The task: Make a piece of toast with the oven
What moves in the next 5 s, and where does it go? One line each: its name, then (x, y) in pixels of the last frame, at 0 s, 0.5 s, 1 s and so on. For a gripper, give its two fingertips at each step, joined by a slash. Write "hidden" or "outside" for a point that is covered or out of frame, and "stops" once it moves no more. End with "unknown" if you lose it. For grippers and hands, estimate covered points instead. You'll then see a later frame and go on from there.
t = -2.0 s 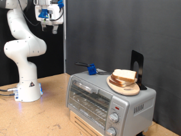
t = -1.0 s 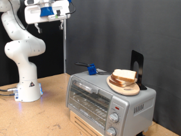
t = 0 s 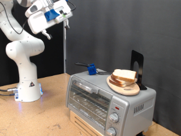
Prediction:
gripper: (52, 38)/(67, 30) (58, 51)/(73, 44) (64, 59)/(80, 51) (67, 57)/(79, 46) (63, 70)/(76, 60) (63, 83)/(77, 73) (64, 90)/(78, 81) (55, 91)/(69, 82) (44, 98)/(61, 91) (57, 92)/(72, 82) (64, 86)/(78, 77)

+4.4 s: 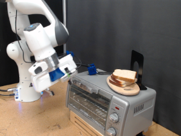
glass oven door with grey handle: (88, 103) (88, 103) (88, 103) (88, 103) (88, 103) (88, 103) (86, 104) (82, 108) (77, 111) (74, 116) (72, 121)
gripper: (54, 95)/(69, 86) (64, 86)/(78, 76) (61, 90)/(75, 83) (49, 96)/(65, 90) (56, 92)/(71, 83) (62, 87)/(76, 79) (61, 89)/(75, 81) (50, 93)/(66, 86) (40, 101)/(57, 95) (32, 108)/(50, 102) (27, 120)/(47, 115)

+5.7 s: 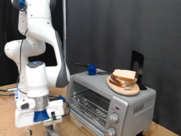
gripper: (31, 134)/(50, 129) (37, 128)/(55, 121) (36, 114)/(52, 105) (36, 107)/(50, 95) (36, 90)/(50, 76) (44, 80)/(56, 65) (60, 65)/(66, 54) (67, 59)/(70, 51) (80, 49)/(78, 43) (88, 42)/(86, 37) (90, 48)/(87, 44)

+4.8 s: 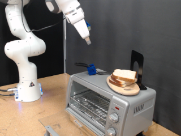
gripper: (89, 44)/(87, 40) (89, 53)/(87, 49) (90, 63)/(87, 59) (92, 65)/(90, 61) (93, 61)/(92, 57) (90, 59)/(90, 55) (89, 65)/(89, 60) (91, 67)/(89, 62) (92, 69)/(90, 64) (92, 71)/(91, 66) (93, 72)/(91, 66)

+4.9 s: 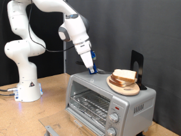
spatula with blue grip block: (94, 69) (94, 68) (96, 64) (96, 58) (95, 52) (91, 51) (84, 54) (76, 57) (72, 57) (74, 56) (80, 56)
gripper: (92, 72)/(91, 66) (93, 71)/(92, 68) (93, 70)/(93, 67) (94, 58)/(93, 55) (95, 55)/(95, 52) (84, 54)/(86, 50) (80, 58)/(84, 54) (70, 60)/(75, 56) (66, 59)/(71, 55) (66, 60)/(71, 56) (74, 57)/(80, 54)

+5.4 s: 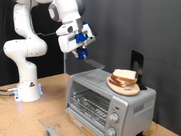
spatula with blue grip block: (85, 56) (88, 58) (91, 59) (93, 61) (94, 62) (96, 63) (98, 64) (99, 64) (102, 64) (107, 65) (112, 67)
gripper: (79, 57)/(84, 53) (82, 59)/(88, 55) (85, 60)/(91, 57) (86, 62)/(92, 59) (88, 64)/(94, 60) (89, 64)/(96, 61) (91, 65)/(97, 62) (92, 65)/(97, 62) (94, 66)/(99, 62) (101, 67)/(106, 63) (106, 69)/(111, 65)

